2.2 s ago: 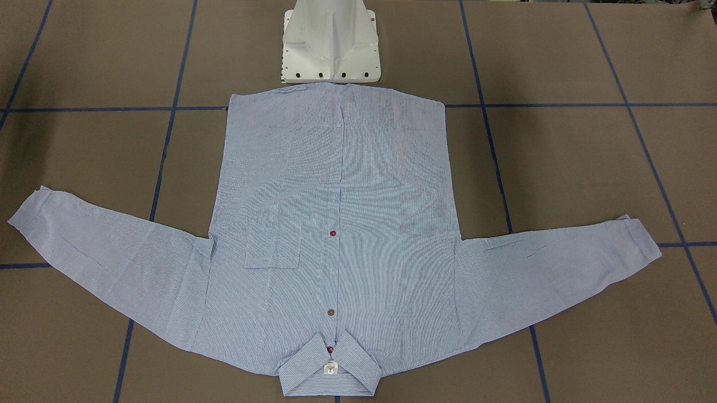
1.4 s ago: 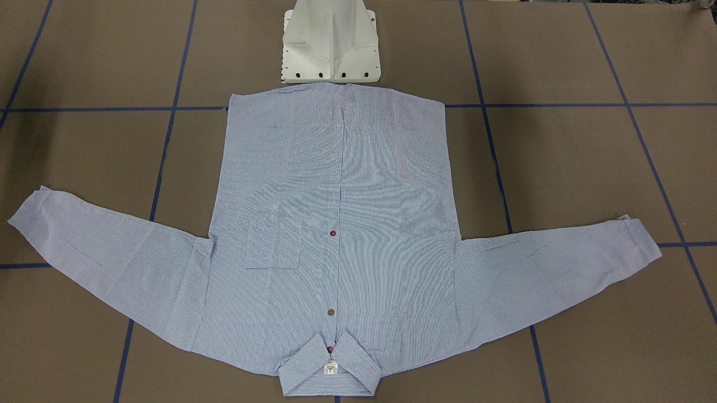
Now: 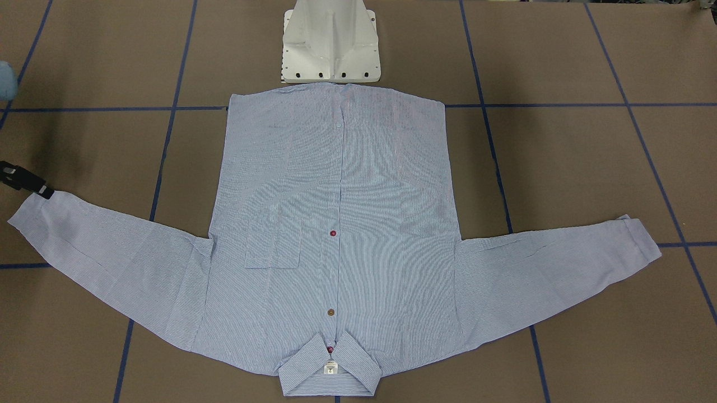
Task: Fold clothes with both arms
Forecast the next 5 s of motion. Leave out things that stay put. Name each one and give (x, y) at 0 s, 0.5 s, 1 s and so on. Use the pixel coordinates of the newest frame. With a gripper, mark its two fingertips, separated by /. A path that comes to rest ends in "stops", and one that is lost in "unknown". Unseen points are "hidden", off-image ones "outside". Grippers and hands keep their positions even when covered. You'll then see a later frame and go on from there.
light blue striped shirt: (334, 242) (334, 242) (334, 242) (334, 242) (336, 242) (338, 243) (347, 242) (357, 241) stops
robot's right gripper: (50, 198)/(23, 190) (48, 196)/(24, 186) (52, 196)/(30, 187) (52, 197)/(39, 191) (49, 194)/(48, 194) (69, 208)/(68, 208) (190, 234)/(189, 234) (319, 246)/(319, 246) (383, 247)/(383, 247) (396, 244)/(395, 244) (414, 237)/(405, 237)

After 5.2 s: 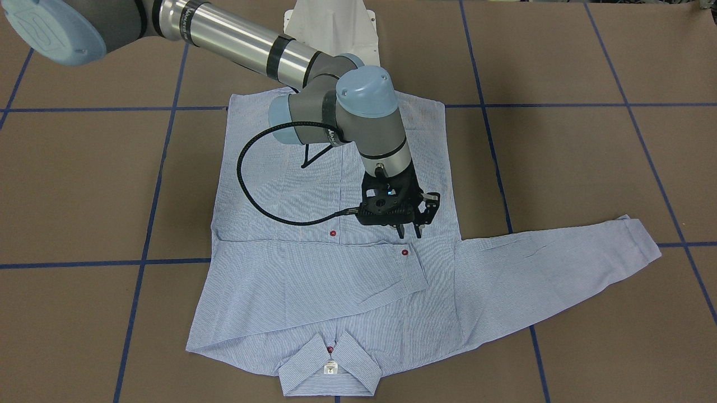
light blue striped shirt: (362, 241) (362, 241) (362, 241) (362, 241) (362, 241) (361, 240) (359, 240) (355, 239) (344, 237) (336, 235) (335, 235)
robot's left gripper: outside outside (711, 196)/(677, 193) (659, 212)/(634, 211) (644, 222)/(622, 221) (636, 226)/(628, 226) (623, 233)/(623, 233) (530, 262)/(530, 262) (371, 251)/(371, 251) (301, 232)/(300, 233) (281, 219)/(280, 220)
robot's right gripper: (420, 236)/(404, 237) (425, 231)/(383, 229) (325, 224)/(286, 219) (237, 217)/(200, 211) (216, 214)/(180, 207) (209, 214)/(174, 207) (198, 215)/(163, 208) (140, 212)/(102, 207) (117, 212)/(78, 207) stops

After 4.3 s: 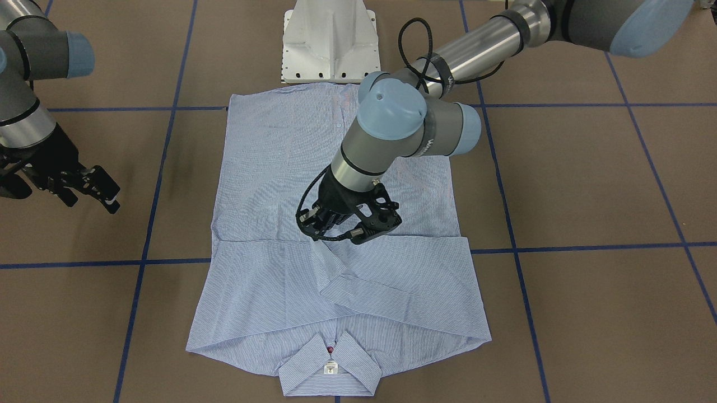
robot's left gripper: (316, 238)/(315, 238) (284, 222)/(283, 222) (279, 217)/(268, 220) (309, 200)/(269, 206) (377, 173)/(341, 171) (401, 171)/(366, 169) (403, 171)/(367, 169) (403, 171)/(368, 169) (405, 171)/(370, 170) (407, 171)/(372, 170) (419, 149)/(386, 148)
robot's right gripper: (115, 212)/(76, 206) (115, 212)/(76, 206) (112, 210)/(73, 204) (144, 185)/(107, 179) (232, 135)/(203, 128) (249, 101)/(226, 91) (246, 100)/(226, 90) (244, 103)/(227, 93) (242, 105)/(228, 96) (239, 103)/(235, 100) (236, 102)/(235, 102)

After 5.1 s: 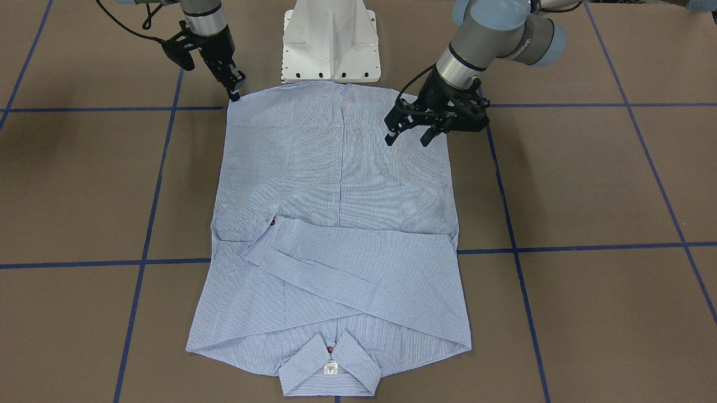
robot's left gripper: (421, 146)/(388, 144) (439, 117)/(411, 119) (444, 110)/(420, 115) (449, 107)/(428, 113) (447, 107)/(428, 112) (443, 108)/(431, 112) (439, 110)/(437, 111) (436, 100)/(436, 100) (430, 75)/(430, 75) (426, 65)/(426, 65) (441, 95)/(441, 95)
robot's right gripper: (235, 102)/(235, 102) (235, 101)/(235, 101) (235, 101)/(235, 101) (235, 101)/(235, 101) (235, 102)/(235, 101) (235, 101)/(235, 101) (236, 101)/(235, 101) (235, 101)/(234, 101) (224, 97)/(224, 97) (217, 91)/(217, 91) (216, 108)/(216, 107)

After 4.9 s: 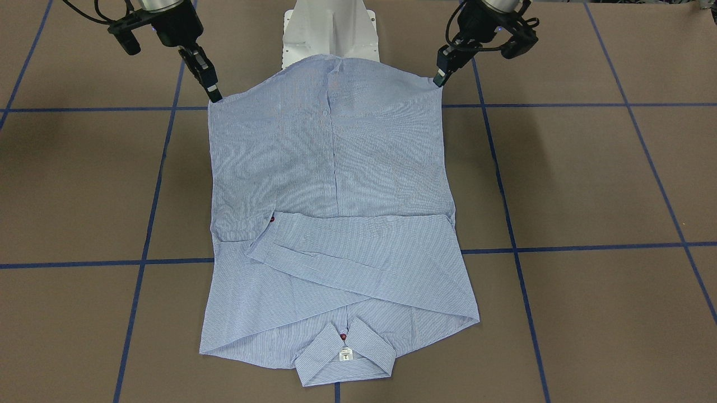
light blue striped shirt: (334, 221) (336, 242) (338, 263) (339, 274) (341, 281) stops
robot's left gripper: (437, 87)/(437, 87) (461, 131)/(461, 131) (488, 178)/(488, 179) (495, 251)/(495, 251) (494, 302)/(494, 303) (492, 320)/(491, 321) (493, 321)/(491, 323) (497, 319)/(492, 324) (505, 311)/(494, 319) (510, 307)/(499, 314) (510, 306)/(500, 314)
robot's right gripper: (217, 104)/(217, 103) (202, 128)/(202, 127) (195, 158)/(195, 158) (203, 223)/(203, 223) (220, 288)/(219, 287) (207, 319)/(207, 319) (196, 337)/(195, 336) (199, 343)/(197, 340) (217, 316)/(201, 295) (230, 236)/(213, 218) (228, 234)/(212, 216)

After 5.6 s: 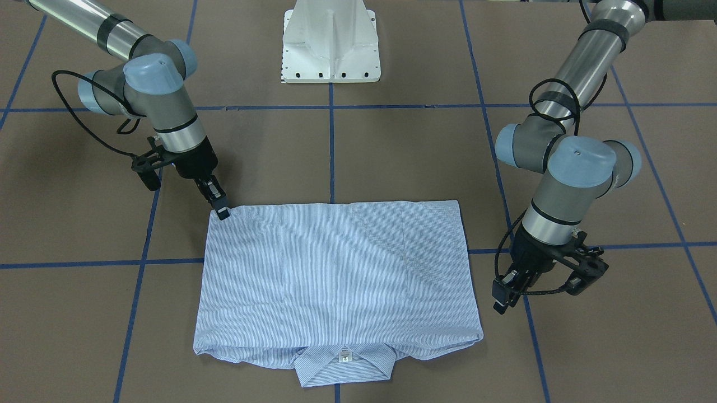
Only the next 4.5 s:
light blue striped shirt: (338, 285) (312, 233) (296, 194) (290, 167) (286, 148) (291, 152) (297, 156) (305, 167) (317, 189) (330, 211)
robot's left gripper: (508, 304)/(498, 311) (496, 252)/(486, 256) (469, 189)/(459, 193) (428, 161)/(416, 166) (403, 150)/(391, 156) (400, 153)/(390, 159) (402, 165)/(402, 165) (418, 201)/(418, 201) (419, 280)/(419, 280) (429, 289)/(413, 296)
robot's right gripper: (225, 218)/(223, 214) (233, 136)/(233, 136) (249, 66)/(248, 66) (252, 42)/(249, 40) (247, 54)/(226, 40) (230, 76)/(208, 57) (229, 81)/(207, 62) (228, 83)/(207, 63) (244, 100)/(223, 82) (267, 117)/(248, 102)

